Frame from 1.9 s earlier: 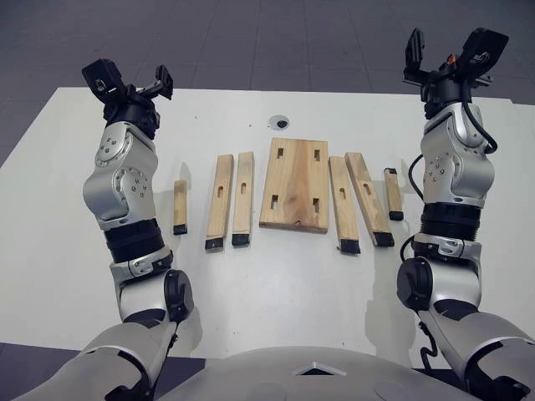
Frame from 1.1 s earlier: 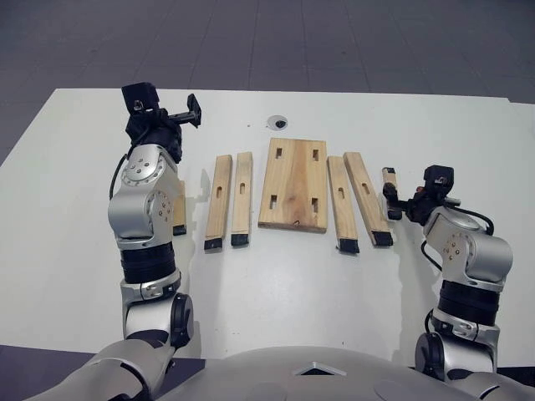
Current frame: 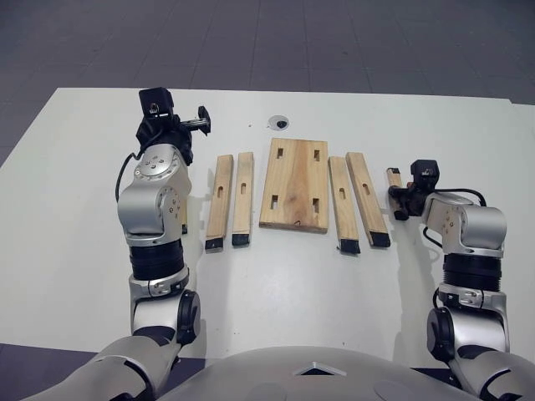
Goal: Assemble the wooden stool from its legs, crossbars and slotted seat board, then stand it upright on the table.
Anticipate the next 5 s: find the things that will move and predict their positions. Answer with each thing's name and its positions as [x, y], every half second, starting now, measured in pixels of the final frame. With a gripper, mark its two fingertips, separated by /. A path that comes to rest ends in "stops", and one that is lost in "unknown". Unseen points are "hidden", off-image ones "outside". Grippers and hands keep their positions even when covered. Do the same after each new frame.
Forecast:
short wooden crossbar: [397, 194] [425, 136] [358, 33] [331, 67] [332, 79] [333, 88] [290, 111] [216, 145] [211, 166] [211, 170] [209, 171]
left gripper: [145, 115]/[202, 107] [149, 134]/[201, 117] [350, 44]/[365, 45] [338, 28]/[360, 26] [324, 31]/[339, 33] [319, 35]/[330, 42] [274, 66]/[283, 73] [198, 113]/[207, 117] [196, 139]/[204, 143] [195, 142]/[203, 146] [193, 144]/[201, 148]
right gripper: [393, 189]/[409, 187] [418, 136]/[437, 135] [351, 55]/[372, 33] [320, 80]/[341, 64] [319, 85]/[339, 71] [315, 92]/[341, 77] [332, 94]/[371, 81] [364, 92]/[419, 83] [372, 92]/[430, 87] stops

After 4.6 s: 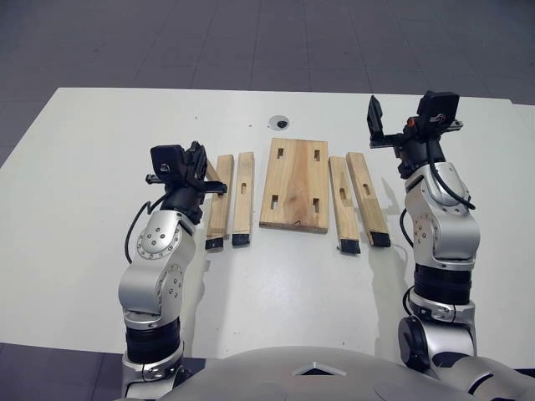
short wooden crossbar: [210, 170] [209, 171] [208, 173] [209, 174] [211, 175] [209, 175] [201, 175] [194, 174] stops
slotted wooden leg: [220, 202] [220, 202] [220, 202] [219, 203] [218, 203] [214, 204] [207, 204] stops
left gripper: [194, 142]/[202, 146] [193, 145]/[201, 148] [191, 147]/[200, 150] [194, 148]/[203, 151] [197, 148]/[206, 152] [196, 168]/[209, 170] [188, 196]/[212, 194] [170, 159]/[208, 159] [137, 71]/[194, 70] [116, 11]/[186, 11] [145, 65]/[205, 65]
right gripper: [373, 95]/[431, 91] [370, 95]/[428, 90] [367, 94]/[425, 89] [367, 91]/[425, 86] [366, 87]/[425, 82] [365, 83]/[424, 79] [364, 82]/[423, 77] [363, 80]/[421, 75] [361, 77]/[419, 72] [360, 75]/[417, 70] [361, 71]/[419, 67]

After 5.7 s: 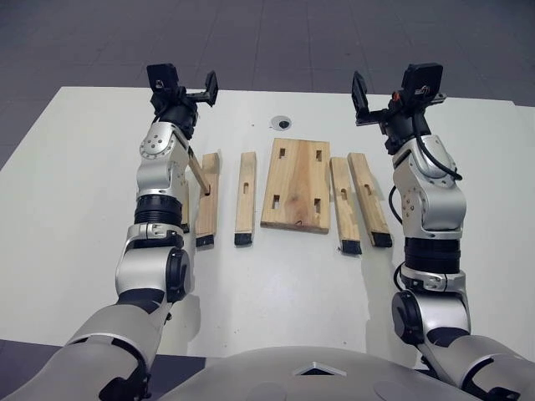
short wooden crossbar: [197, 170] [198, 171] [199, 173] [243, 185] [251, 191] [249, 194] [268, 177] [292, 155] [315, 133] [323, 135] [328, 140]
slotted wooden leg: [208, 200] [207, 201] [206, 202] [218, 199] [219, 196] [218, 194] [240, 165] [269, 131] [298, 96] [308, 93] [318, 100]
left gripper: [159, 74]/[213, 71] [153, 67]/[210, 65] [147, 60]/[206, 58] [158, 101]/[211, 104] [176, 153]/[213, 159] [197, 208]/[215, 217] [214, 196]/[228, 207] [230, 168]/[243, 181] [247, 139]/[259, 155] [252, 137]/[266, 153] [244, 139]/[263, 152]
right gripper: [356, 71]/[413, 66] [356, 70]/[413, 64] [356, 68]/[414, 63] [351, 72]/[408, 64] [358, 82]/[414, 76] [368, 93]/[424, 91] [360, 80]/[404, 78] [347, 62]/[377, 59] [335, 43]/[349, 41] [337, 41]/[341, 38] [347, 47]/[344, 44]

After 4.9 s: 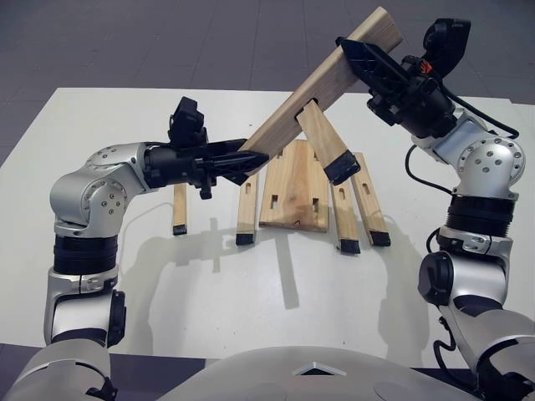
short wooden crossbar: [327, 141] [334, 133] [341, 124] [345, 126] [345, 142] [348, 146] [328, 147] [322, 160] [333, 165] [353, 163] [363, 158]
slotted wooden leg: [313, 96] [338, 114] [363, 132] [378, 148] [377, 162] [380, 163] [370, 152] [368, 157] [373, 165] [381, 173] [385, 176]
left gripper: [253, 140]/[269, 157] [209, 132]/[238, 134] [165, 124]/[207, 110] [136, 113]/[186, 89] [130, 96]/[177, 70] [136, 93]/[182, 66] [137, 84]/[186, 58] [140, 89]/[194, 73] [147, 100]/[202, 85] [156, 112]/[207, 92] [161, 118]/[210, 95]
right gripper: [342, 42]/[338, 38] [366, 67]/[370, 65] [390, 92]/[401, 92] [403, 112]/[419, 114] [399, 126]/[415, 128] [402, 126]/[418, 128] [383, 109]/[402, 111] [377, 116]/[398, 118] [387, 129]/[406, 131] [405, 141]/[422, 143] [414, 146]/[430, 148]

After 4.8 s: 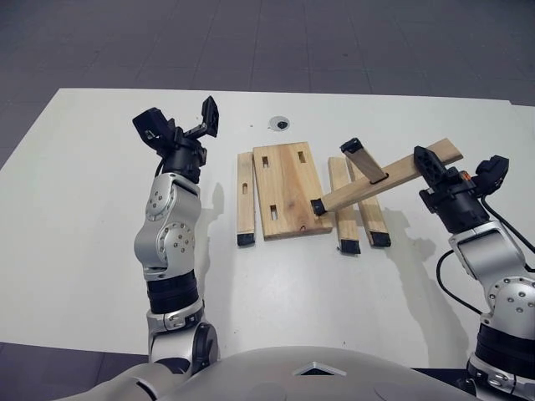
short wooden crossbar: [364, 161] [360, 153] [341, 160] [330, 167] [319, 174] [314, 177] stops
slotted wooden leg: [386, 178] [382, 174] [383, 160] [373, 158] [364, 156] stops
slotted wooden leg: [344, 205] [344, 205] [347, 205] stops
slotted wooden leg: [367, 200] [367, 200] [367, 200] [369, 199] [370, 199] [372, 199] [374, 199] [376, 199] [377, 197] [378, 195] [374, 110]
left gripper: [161, 119]/[211, 96] [161, 117]/[209, 93] [155, 109]/[201, 84] [156, 98]/[204, 72] [157, 86]/[206, 60] [150, 82]/[199, 56] [137, 84]/[188, 57] [125, 86]/[176, 58] [124, 91]/[175, 64] [127, 96]/[176, 70] [202, 52]/[253, 38]
right gripper: [415, 148]/[431, 150] [411, 142]/[427, 145] [399, 124]/[418, 127] [376, 136]/[398, 135] [353, 147]/[378, 143] [351, 166]/[376, 160] [362, 190]/[386, 183] [374, 214]/[396, 206] [378, 218]/[398, 209] [380, 217]/[398, 208] [372, 145]/[399, 126]

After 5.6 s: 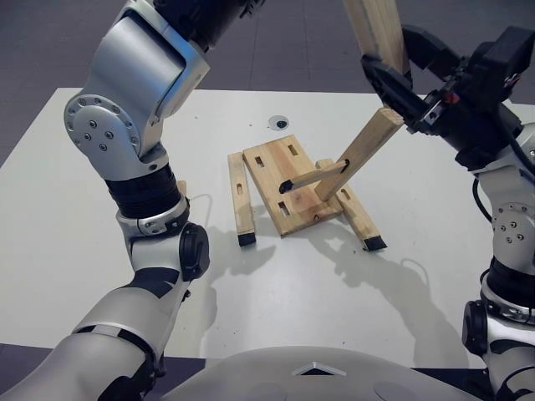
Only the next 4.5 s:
short wooden crossbar: [314, 177] [314, 177] [314, 177] [314, 177] [312, 176] [307, 174] [302, 171] [293, 167] stops
slotted wooden leg: [361, 155] [361, 155] [361, 155] [361, 155] [359, 154] [354, 154] [349, 153] [342, 152] stops
slotted wooden seat board: [292, 186] [292, 186] [292, 186] [292, 186] [291, 185] [288, 183] [286, 180] [283, 176] stops
slotted wooden leg: [370, 8] [349, 13] [337, 15] [266, 7] [213, 6] [186, 15] [159, 25] [170, 74] [199, 125] [214, 131]
left gripper: [293, 0]/[345, 0] [286, 0]/[322, 0] [264, 0]/[296, 0] [186, 0]/[215, 0] [133, 0]/[158, 0] [118, 0]/[138, 0] [102, 0]/[118, 0] [128, 45]/[143, 40] [168, 94]/[181, 89] [185, 97]/[198, 94]
right gripper: [362, 58]/[401, 28] [352, 83]/[385, 55] [347, 85]/[380, 55] [383, 105]/[411, 62] [384, 138]/[408, 93] [331, 190]/[352, 157] [278, 242]/[297, 222] [286, 240]/[303, 213] [318, 236]/[338, 209] [299, 221]/[324, 204]

